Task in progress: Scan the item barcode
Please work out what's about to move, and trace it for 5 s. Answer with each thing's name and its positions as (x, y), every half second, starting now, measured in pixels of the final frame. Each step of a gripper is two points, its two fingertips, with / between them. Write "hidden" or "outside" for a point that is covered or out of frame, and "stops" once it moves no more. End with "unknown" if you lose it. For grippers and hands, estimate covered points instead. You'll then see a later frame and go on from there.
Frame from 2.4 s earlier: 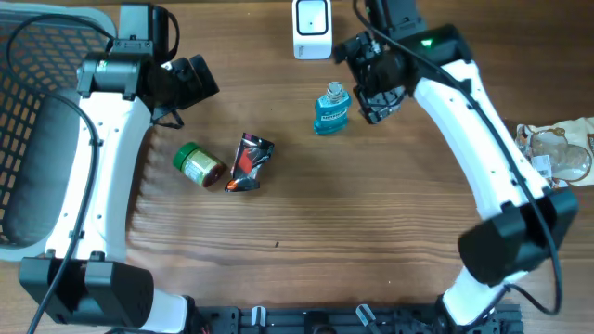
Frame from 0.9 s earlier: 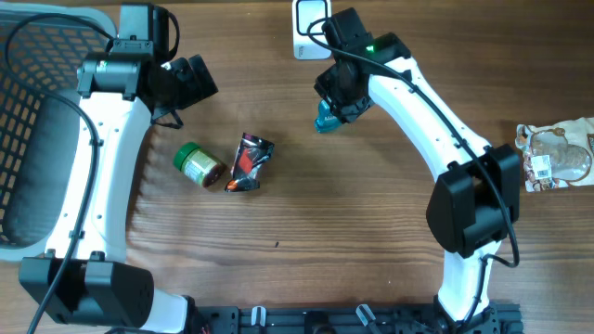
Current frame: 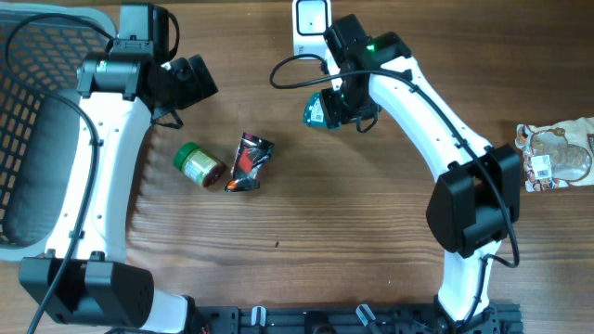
blue mouthwash bottle: (324, 109) (322, 122) (320, 130) (324, 132) (335, 139) stops
robot's right gripper: (328, 122)/(349, 116) (308, 109)/(352, 104) (299, 121)/(339, 121) (310, 139)/(341, 139) (346, 175)/(385, 161) (320, 158)/(365, 177) (315, 129)/(316, 170) (321, 142)/(322, 180) (398, 127)/(388, 163) (367, 132)/(364, 171) (359, 137)/(356, 173)

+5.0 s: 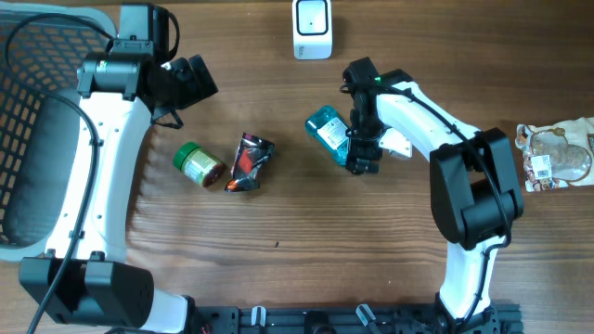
blue mouthwash bottle: (334, 137) (334, 140) (335, 144) (335, 144) (332, 144) (330, 144) (339, 135) (351, 124) (363, 112) (366, 116) (366, 118)
robot's right gripper: (359, 137)/(356, 173) (358, 130)/(364, 159) (338, 119)/(377, 128) (350, 109)/(375, 144) (337, 111)/(362, 143) (334, 123)/(356, 147) (337, 118)/(362, 137) (346, 108)/(378, 118) (352, 96)/(386, 105) (347, 101)/(388, 113) (338, 113)/(380, 96)

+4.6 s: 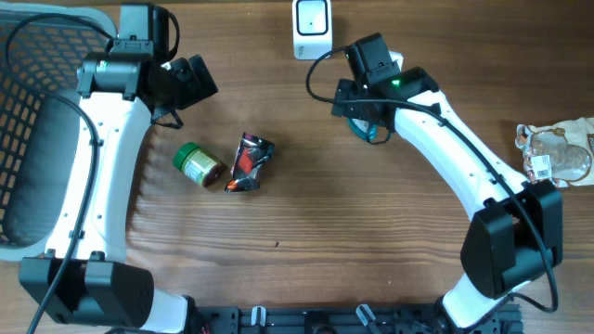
blue mouthwash bottle: (366, 118) (366, 118) (365, 118) (362, 120) (346, 132) (337, 116) hidden (351, 3) (329, 3) (311, 3) (305, 3)
robot's right gripper: (344, 102)/(389, 111) (334, 112)/(376, 93) (341, 106)/(374, 89) (354, 103)/(368, 96) (330, 111)/(344, 107) (336, 90)/(351, 91) (327, 15)/(345, 9) outside outside (283, 9)/outside (279, 5)/outside

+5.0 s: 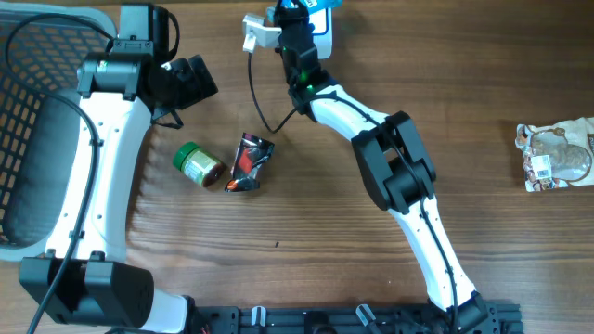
blue mouthwash bottle: (306, 3) (286, 4) hidden hidden hidden (580, 152) stops
beige snack pouch with clear window: (559, 155) (559, 155) (559, 155) (559, 155) (562, 172) (568, 200) stops
robot's left gripper: (161, 107)/(206, 85) (161, 107)/(206, 85) (161, 107)/(206, 85) (161, 108)/(206, 85) (161, 107)/(206, 85) (161, 107)/(206, 85) (161, 107)/(206, 85) (159, 84)/(206, 66) (63, 60)/(122, 43) (56, 62)/(115, 45) (56, 63)/(116, 46)
robot's right gripper: (281, 4)/outside outside outside (526, 16)/(544, 10) outside (538, 98)/(585, 118) (297, 111)/(329, 117) (267, 114)/(301, 119) (259, 151)/(285, 159) (233, 157)/(259, 165) (232, 156)/(258, 162)

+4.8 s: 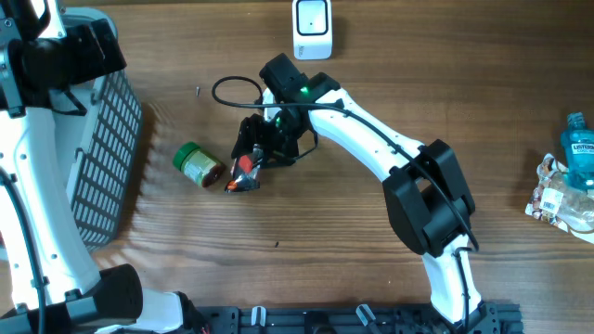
black and red foil packet: (249, 163) (249, 163) (249, 163) (249, 163) (249, 163) (249, 163) (249, 163) (248, 164) (243, 166) (244, 155) (280, 124)
robot's right gripper: (233, 156)/(259, 165) (232, 160)/(255, 159) (232, 160)/(255, 159) (235, 156)/(260, 164) (242, 155)/(265, 166) (235, 156)/(257, 169) (235, 155)/(256, 167) (240, 161)/(253, 169) (237, 169)/(239, 170) (241, 163)/(242, 164) (280, 119)/(281, 120)

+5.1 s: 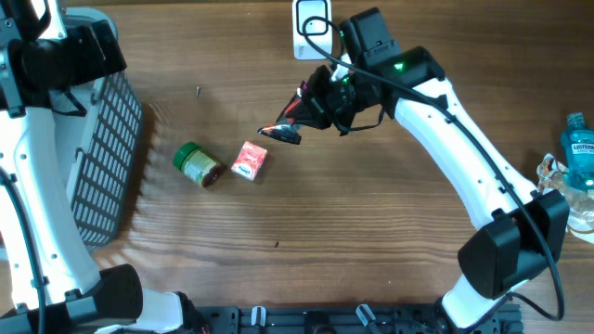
black and red foil packet: (289, 117) (338, 185) (321, 180) (308, 163) (304, 150) (294, 107) (284, 63) (279, 33) (282, 24) (281, 32) (291, 35)
robot's right gripper: (289, 118)/(290, 119) (332, 181)/(332, 182) (313, 174)/(313, 175) (303, 150)/(303, 151) (303, 146)/(304, 147) (304, 102)/(305, 103) (277, 35)/(277, 37) (291, 27)/(291, 28) (298, 16)/(298, 17) (283, 31)/(283, 32) (284, 39)/(284, 40)

